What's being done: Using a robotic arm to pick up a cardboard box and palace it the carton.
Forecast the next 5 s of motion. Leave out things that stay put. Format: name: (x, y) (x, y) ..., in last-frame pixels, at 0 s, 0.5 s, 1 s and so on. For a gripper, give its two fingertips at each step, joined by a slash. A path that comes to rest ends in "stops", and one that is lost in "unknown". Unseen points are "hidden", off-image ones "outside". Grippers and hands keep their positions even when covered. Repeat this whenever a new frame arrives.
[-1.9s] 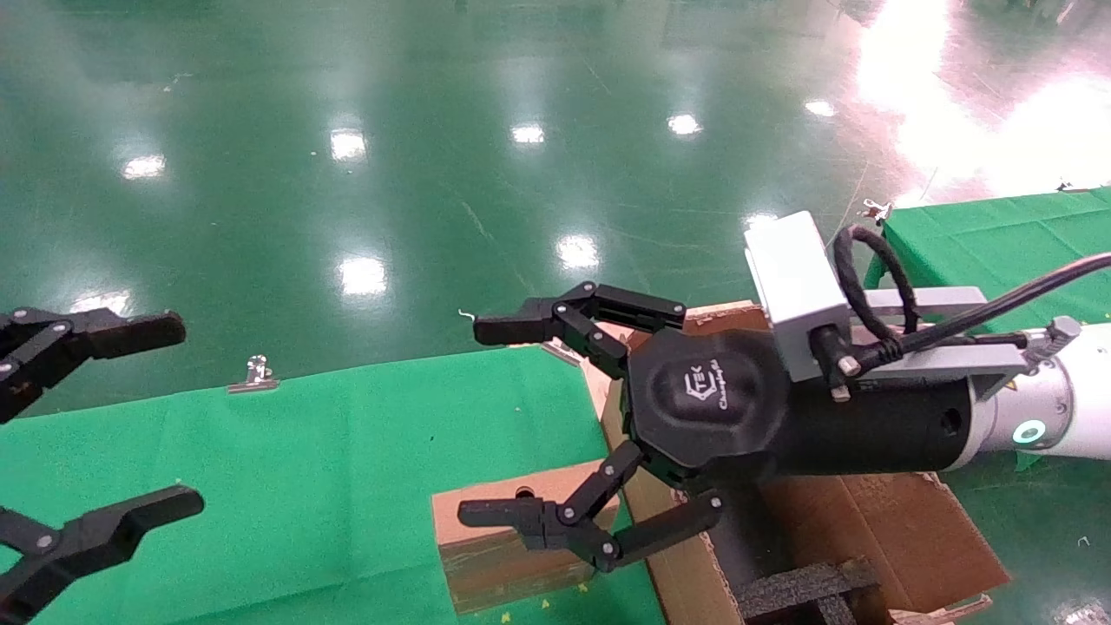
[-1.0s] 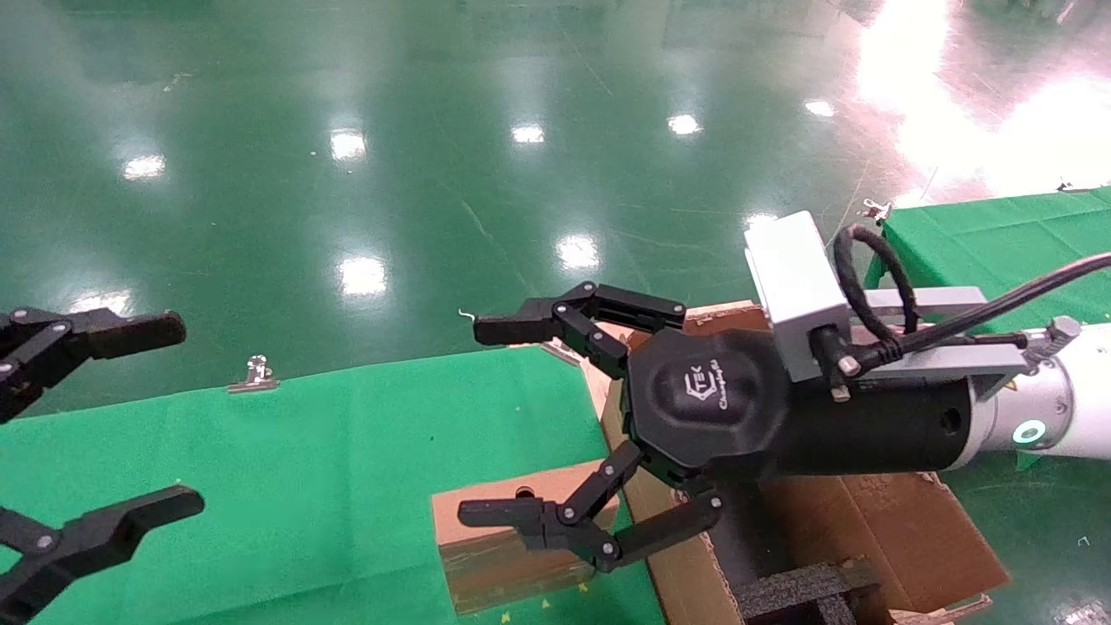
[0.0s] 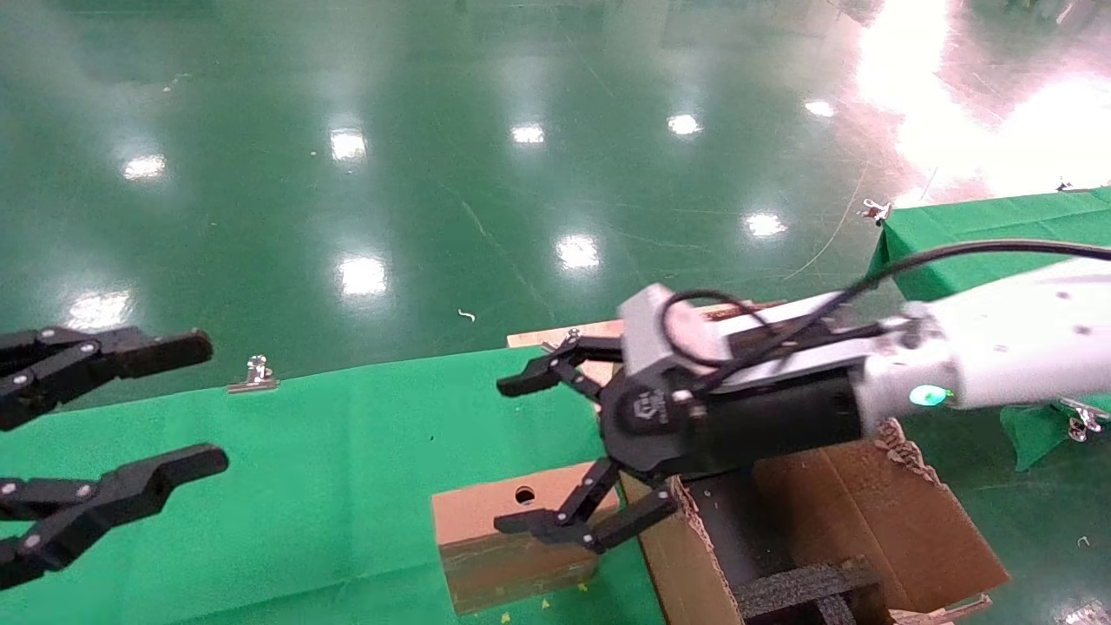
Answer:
small cardboard box: (524, 536) (524, 536) (524, 536) (524, 536) (524, 535) (524, 534) (519, 464) (536, 300) (712, 306) (842, 401) (851, 414)
robot's left gripper: (74, 487)/(60, 367) (90, 446)/(83, 393) (92, 424)/(90, 411) (92, 423)/(90, 412) (90, 446)/(83, 393) (75, 486)/(60, 367) (56, 514)/(40, 355) stops
robot's right gripper: (498, 520)/(496, 411) (523, 532)/(510, 444) (549, 541)/(523, 465) (563, 536)/(533, 464) (557, 534)/(531, 472) (546, 524)/(532, 489) (528, 456)/(521, 434) (564, 308)/(559, 284) (723, 294)/(721, 270) (857, 381)/(857, 358) (883, 416)/(884, 395)

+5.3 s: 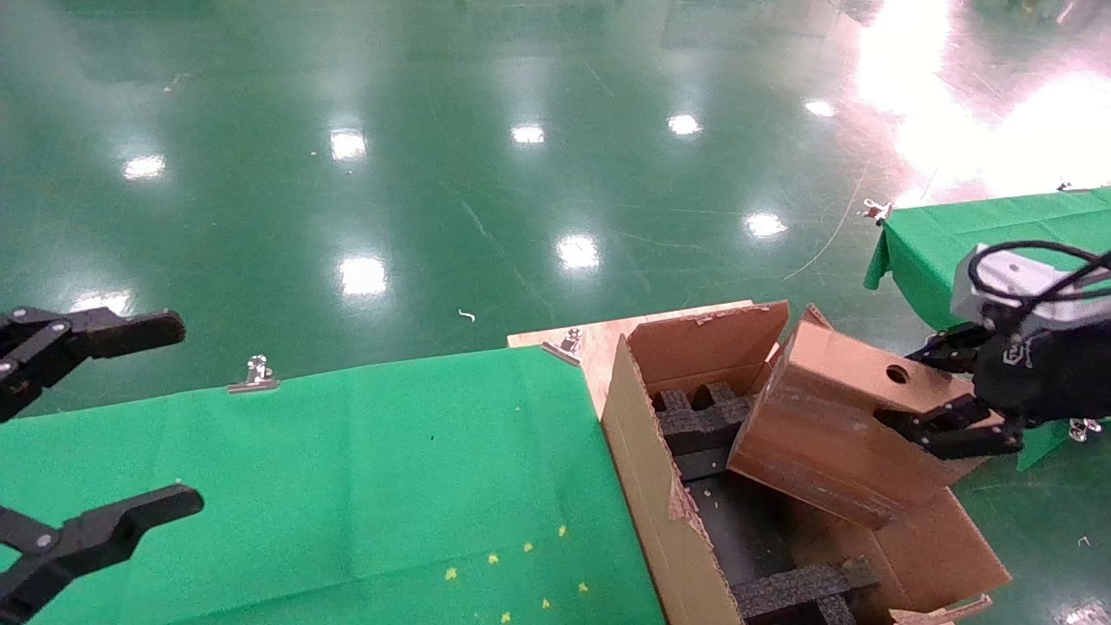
small cardboard box: (856, 422) (847, 416) (848, 417) (854, 418) (850, 424) (835, 445) (825, 462) (819, 472) (812, 483) (809, 486) (798, 499)
robot's right gripper: (875, 406)/(879, 387) (864, 396)/(877, 386) (858, 396)/(874, 390) (869, 393)/(886, 389) (859, 399)/(875, 395) (842, 419)/(856, 416) (824, 438)/(838, 434) (815, 460)/(828, 456) (812, 474)/(824, 471) (810, 472)/(829, 466) (789, 417)/(827, 406)

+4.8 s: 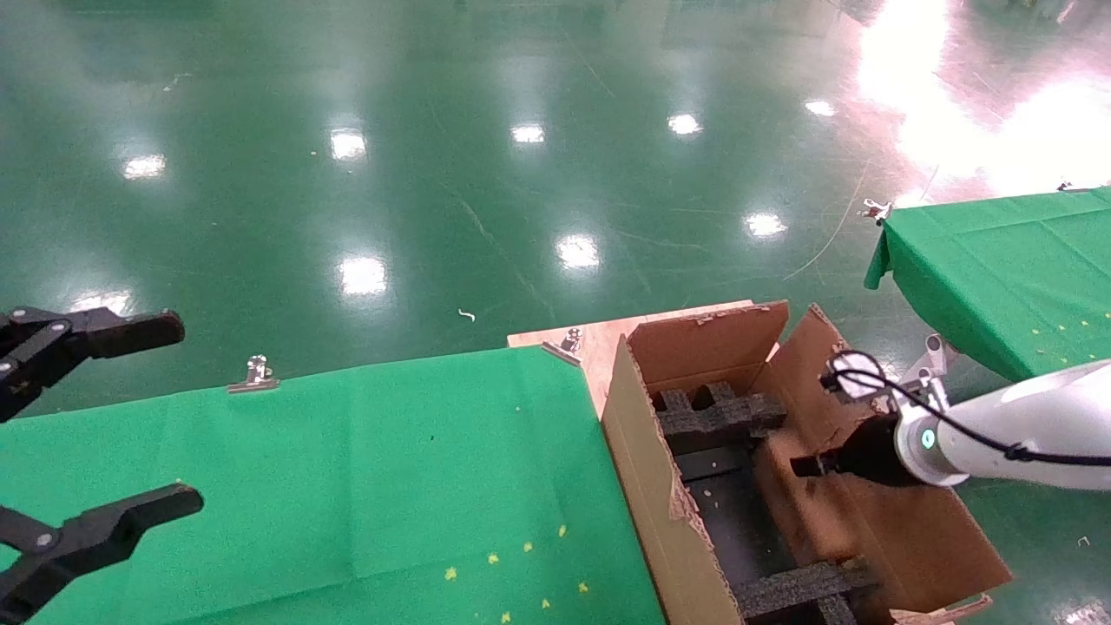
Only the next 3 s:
robot's right gripper: (805, 451)/(834, 443) (737, 342)/(785, 329) (661, 273)/(717, 258) (623, 306)/(676, 284) (549, 364)/(594, 325) (485, 418)/(519, 352) (455, 473)/(472, 359)

